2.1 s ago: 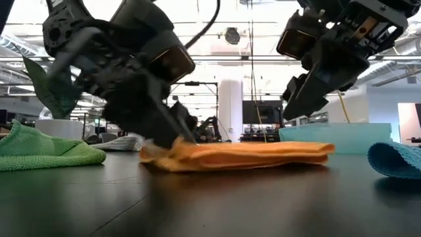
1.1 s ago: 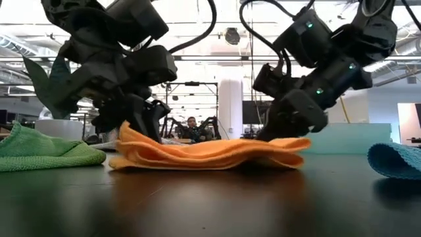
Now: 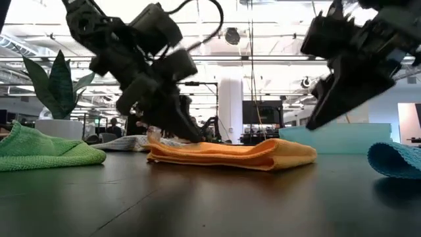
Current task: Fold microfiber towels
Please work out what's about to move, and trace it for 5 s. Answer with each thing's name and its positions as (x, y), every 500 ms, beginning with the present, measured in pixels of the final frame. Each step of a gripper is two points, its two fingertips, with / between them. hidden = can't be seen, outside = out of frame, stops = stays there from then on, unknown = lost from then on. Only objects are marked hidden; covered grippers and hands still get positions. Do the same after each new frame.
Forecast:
orange microfiber towel: (232, 154) (232, 154) (245, 155) (245, 155) (244, 155) (242, 138) (245, 124) (253, 124) (243, 127) (244, 128) (251, 135)
left gripper: (201, 144)/(205, 141) (184, 152)/(189, 150) (180, 137)/(184, 133) (204, 134)/(209, 130) (202, 145)/(214, 143) (195, 147)/(209, 146) (195, 147)/(207, 145) (202, 146)/(211, 143) (191, 145)/(199, 141) (182, 146)/(189, 142) (190, 150)/(197, 146)
right gripper: (309, 130)/(306, 125) (276, 142)/(272, 138) (280, 139)/(277, 134) (263, 117)/(274, 91) (253, 159)/(240, 134) (250, 138)/(245, 118) (253, 111)/(256, 92) (255, 106)/(253, 88) (237, 107)/(240, 98) (236, 108)/(236, 100) (237, 120)/(238, 113)

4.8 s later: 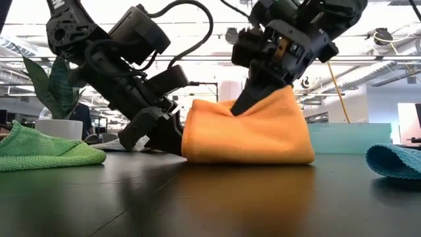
orange microfiber towel: (249, 132) (255, 139) (250, 144) (247, 145) (246, 145) (245, 147) (243, 148) (239, 148) stops
left gripper: (189, 157)/(197, 153) (191, 141)/(196, 137) (202, 110)/(205, 106) (206, 96)/(209, 92) (215, 112)/(219, 107) (217, 127)/(221, 123) (213, 139)/(217, 135) (204, 144)/(210, 141) (194, 149)/(202, 146) (193, 149)/(201, 146) (208, 118)/(211, 115)
right gripper: (234, 114)/(236, 107) (242, 129)/(241, 123) (236, 139)/(234, 135) (233, 137)/(227, 131) (242, 116)/(239, 110) (247, 118)/(243, 113) (246, 138)/(241, 134) (248, 128)/(244, 123) (251, 109)/(248, 105) (235, 124)/(231, 119) (235, 138)/(233, 126)

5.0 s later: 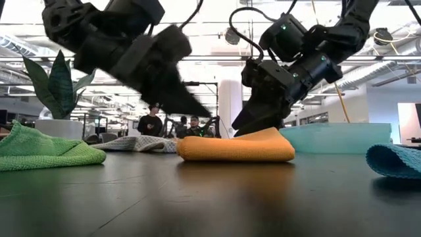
orange microfiber towel: (237, 147) (234, 148) (246, 138) (288, 113) (322, 100) (332, 125) (338, 134) (340, 137) stops
left gripper: (208, 118)/(211, 115) (202, 140)/(207, 135) (192, 133)/(196, 130) (169, 123)/(173, 121) (168, 126)/(172, 124) (168, 126)/(172, 123) (168, 126)/(172, 123) (169, 125)/(172, 122) (170, 124)/(174, 121) stops
right gripper: (235, 138)/(233, 126) (232, 144)/(232, 140) (244, 132)/(247, 127) (280, 103)/(281, 97) (314, 93)/(314, 88) (322, 122)/(322, 116) (329, 136)/(325, 131) (326, 131)/(322, 128) (319, 128)/(316, 125) (318, 140)/(315, 136) (320, 135)/(317, 132)

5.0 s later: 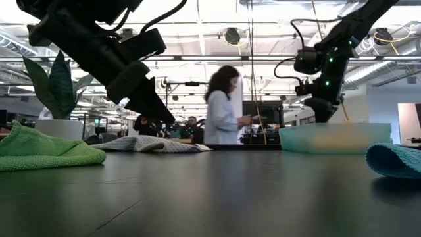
blue microfiber towel: (397, 161) (397, 161) (397, 161) (397, 161) (397, 161) (397, 161) (397, 161) (397, 161) (397, 161) (387, 155) (362, 141)
left gripper: (172, 124)/(175, 120) (173, 123)/(176, 119) (175, 121)/(178, 117) (180, 110)/(183, 105) (185, 88)/(189, 83) (188, 77)/(192, 72) (186, 83)/(190, 79) (181, 83)/(185, 79) (168, 68)/(172, 62) (166, 43)/(169, 35) (181, 35)/(183, 26)
right gripper: (320, 135)/(317, 132) (318, 139)/(315, 135) (324, 134)/(321, 131) (326, 132)/(327, 129) (321, 123)/(337, 122) (318, 123)/(340, 122) (318, 137)/(332, 136) (323, 88)/(339, 93) (349, 41)/(356, 39) (360, 24)/(367, 23) (324, 25)/(329, 21)

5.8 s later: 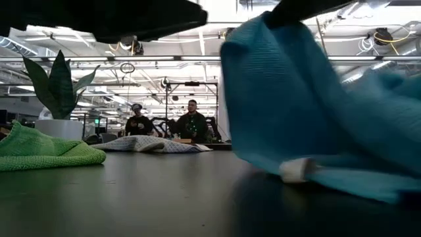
blue microfiber towel: (322, 117) (326, 129) (329, 128) (332, 127) (334, 128) (334, 128) (332, 125) stops
left gripper: (205, 24)/(207, 12) (263, 21)/(271, 4) (269, 40)/(268, 23) (277, 57)/(269, 39) (290, 63)/(280, 47) (295, 68)/(285, 52) (290, 57)/(288, 44) (278, 57)/(281, 43) (271, 70)/(270, 49) (263, 83)/(260, 54) (275, 74)/(271, 50)
right gripper: (268, 25)/(270, 17) (283, 63)/(282, 55) (287, 58)/(285, 51) (294, 55)/(291, 48) (307, 59)/(303, 51) (314, 60)/(309, 52) (318, 59)/(314, 51) stops

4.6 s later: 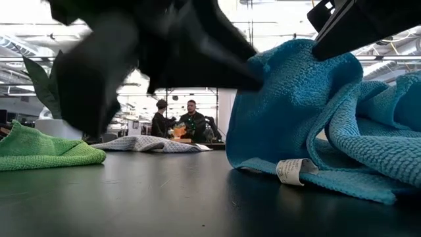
blue microfiber towel: (330, 124) (331, 125) (331, 125) (330, 124) (330, 124) (314, 117) (303, 147) (283, 130) (247, 141) (237, 144) (178, 100)
left gripper: (262, 86)/(258, 55) (278, 72)/(274, 49) (289, 60)/(284, 43) (300, 54)/(294, 36) (291, 62)/(282, 42) (238, 40)/(237, 28) (178, 93)/(182, 87) (171, 97)/(175, 92) (158, 93)/(162, 87) (153, 89)/(157, 84) outside
right gripper: (317, 58)/(312, 49) (317, 58)/(313, 49) (318, 58)/(313, 49) (318, 58)/(313, 49) (318, 58)/(313, 49) (314, 45)/(307, 36) (345, 67)/(312, 68) (324, 56)/(307, 32) (317, 94)/(310, 85) (326, 144)/(319, 138) (324, 110)/(318, 104)

